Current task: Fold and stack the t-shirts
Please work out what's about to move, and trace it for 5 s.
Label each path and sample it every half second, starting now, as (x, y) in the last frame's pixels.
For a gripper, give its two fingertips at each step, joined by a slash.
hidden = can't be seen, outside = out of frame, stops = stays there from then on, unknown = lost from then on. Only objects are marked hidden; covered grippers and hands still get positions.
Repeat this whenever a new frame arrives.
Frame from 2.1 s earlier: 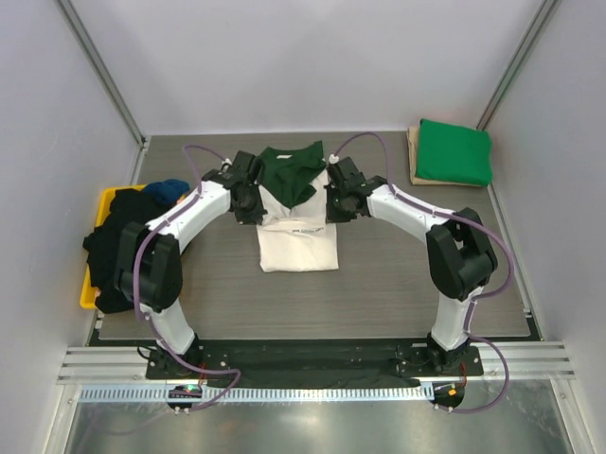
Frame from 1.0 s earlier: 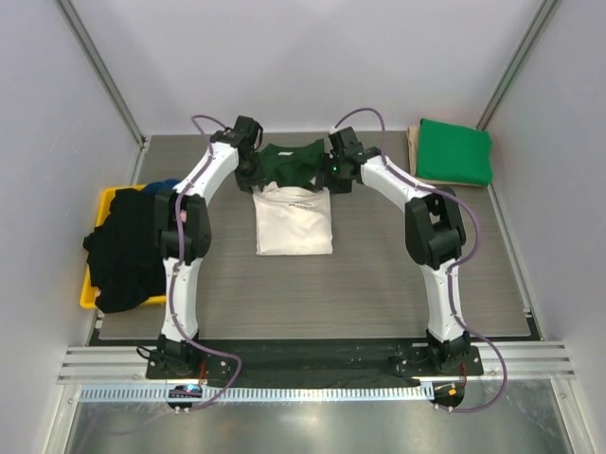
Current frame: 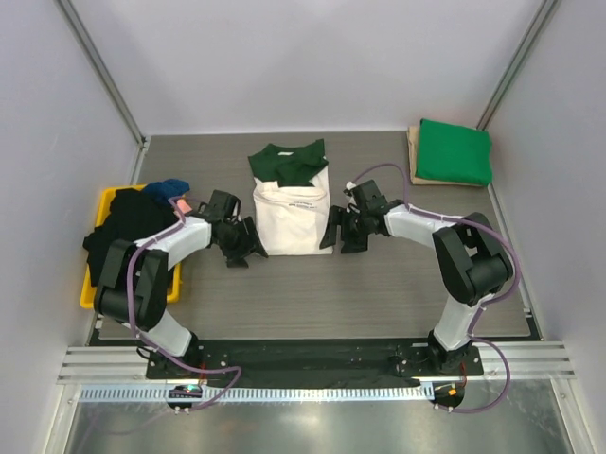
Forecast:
white and dark green t-shirt: (292, 199) (292, 199) (295, 206) (296, 244) (296, 248) (295, 246) (296, 235) (298, 218) (303, 207) stops
robot's left gripper: (249, 264)/(266, 255) (260, 252)/(269, 246) (271, 248)/(271, 248) (267, 284)/(267, 284) (260, 266)/(260, 266) (258, 235)/(258, 234) (258, 212)/(259, 212) (266, 188)/(269, 187) (244, 172)/(265, 155) (285, 210)/(298, 201) (281, 223)/(293, 217)
robot's right gripper: (321, 247)/(341, 252) (322, 246)/(330, 248) (332, 251)/(333, 251) (342, 275)/(342, 275) (342, 260)/(342, 260) (339, 234)/(339, 234) (333, 216)/(333, 216) (336, 192)/(338, 192) (342, 161)/(364, 170) (302, 207)/(307, 209) (327, 229)/(331, 232)

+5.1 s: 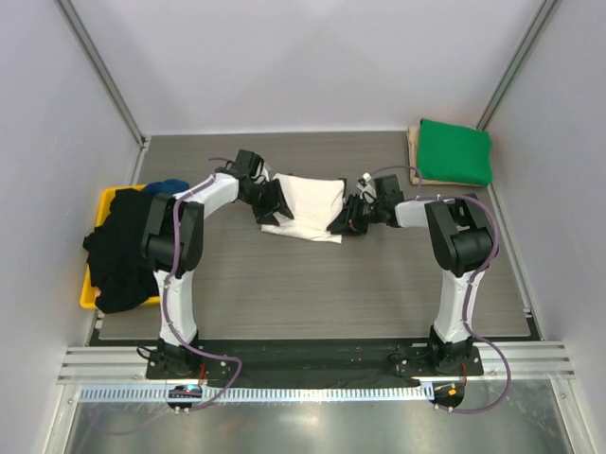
white and dark green t-shirt: (305, 207) (310, 211) (310, 211) (307, 213) (302, 221) (339, 214) (392, 184) (424, 158) (440, 145) (449, 145) (457, 147)
robot's left gripper: (279, 224)/(291, 217) (227, 201)/(253, 194) (208, 266)/(236, 260) (208, 261)/(236, 255) (208, 260)/(236, 254) (207, 255)/(234, 250) (208, 256)/(235, 251) (211, 257)/(238, 252) (213, 258)/(239, 254) stops
robot's right gripper: (329, 230)/(333, 233) (341, 210)/(366, 219) (345, 197)/(369, 204) (327, 190)/(347, 195) (322, 209)/(323, 209) (361, 192)/(362, 193) (409, 155)/(411, 155) (436, 128)/(438, 127) (458, 112)/(460, 112) (462, 120)/(464, 119) (484, 121)/(485, 121)

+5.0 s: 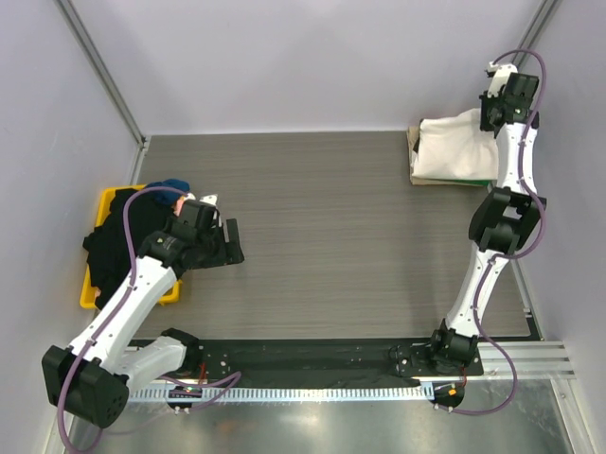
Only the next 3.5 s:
robot's left gripper: (217, 261)/(243, 257) (217, 261)/(243, 257) (216, 260)/(242, 256) (215, 258)/(241, 254) (214, 258)/(240, 254) (211, 257)/(240, 253) (192, 253)/(227, 246) (167, 256)/(202, 243)
robot's right gripper: (483, 121)/(485, 121) (477, 129)/(481, 129) (470, 112)/(498, 121) (449, 101)/(477, 110) (408, 116)/(433, 120) (393, 68)/(422, 71) (326, 191)/(354, 191) (329, 281)/(353, 282)

